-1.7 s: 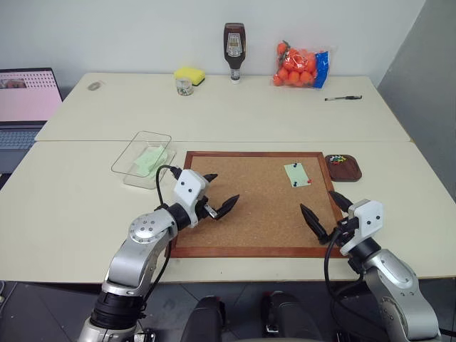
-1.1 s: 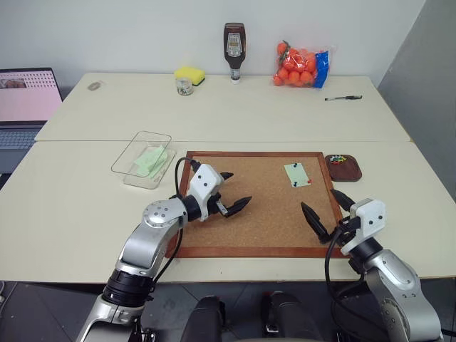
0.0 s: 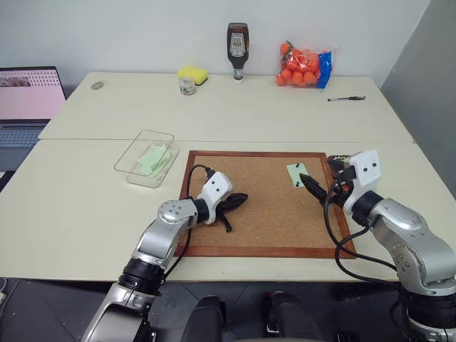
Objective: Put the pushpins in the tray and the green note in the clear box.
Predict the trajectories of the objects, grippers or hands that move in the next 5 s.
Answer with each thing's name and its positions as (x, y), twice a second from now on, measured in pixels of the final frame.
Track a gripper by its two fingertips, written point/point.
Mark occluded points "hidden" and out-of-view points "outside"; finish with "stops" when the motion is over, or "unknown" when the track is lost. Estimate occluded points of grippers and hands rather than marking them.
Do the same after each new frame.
blue pushpin: (296, 165) (296, 165) hidden (296, 165) (296, 165) (297, 158) (303, 147) hidden hidden hidden hidden
left gripper: (247, 194)/(248, 197) (255, 187)/(256, 190) (259, 191)/(261, 194) stops
right gripper: (299, 173)/(328, 161) (298, 171)/(326, 159) (292, 161)/(318, 152) (286, 165)/(307, 157) (291, 165)/(299, 162) (295, 157)/(299, 156) (306, 149)/(309, 148) (330, 169)/(334, 167) (330, 166)/(343, 161) (307, 175)/(324, 170) (305, 180)/(313, 178)

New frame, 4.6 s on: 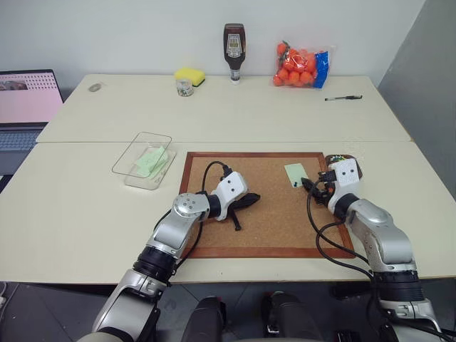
green paper note: (297, 175) (297, 175) (294, 172) (294, 173) (294, 175) (294, 175) (294, 175) (294, 175) (295, 172) (300, 157) (295, 157)
left gripper: (259, 194)/(261, 197) (259, 194)/(261, 197) (258, 194)/(259, 197) (258, 194)/(260, 197) (259, 194)/(260, 197) (259, 194)/(260, 197) (259, 194)/(260, 197) (259, 194)/(260, 197) (259, 194)/(260, 197) (259, 194)/(261, 196) (262, 167)/(269, 185)
right gripper: (301, 178)/(318, 173) (306, 181)/(311, 179) (303, 173)/(306, 171) (320, 169)/(323, 167) (341, 166)/(345, 164) (336, 172)/(348, 166) (315, 172)/(330, 166) (288, 185)/(300, 179) (292, 179)/(296, 177) (296, 157)/(299, 155) (291, 157)/(294, 155)

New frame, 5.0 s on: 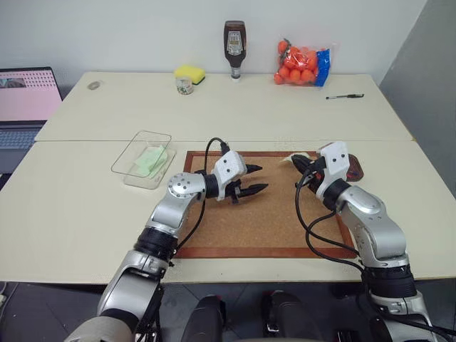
green paper note: (295, 157) (284, 155) (280, 155) (278, 156) (276, 160) (267, 154) (264, 151) (264, 151) (222, 139) (175, 140) (135, 135)
left gripper: (262, 167)/(269, 185) (269, 147)/(278, 169) (271, 151)/(275, 161) (269, 155)/(270, 157) (266, 156)/(267, 158) (259, 155)/(260, 157) (258, 152)/(259, 155) (257, 152)/(258, 155) (221, 142)/(223, 144) (176, 145)/(178, 147) (135, 147)/(138, 148)
right gripper: (291, 157)/(294, 155) (281, 154)/(284, 152) (277, 154)/(279, 152) (276, 152)/(278, 150) (281, 141)/(284, 139) (341, 162)/(345, 160) (335, 167)/(338, 165) (326, 163)/(344, 156) (282, 164)/(296, 149) (237, 162)/(247, 142) (209, 157)/(217, 135)

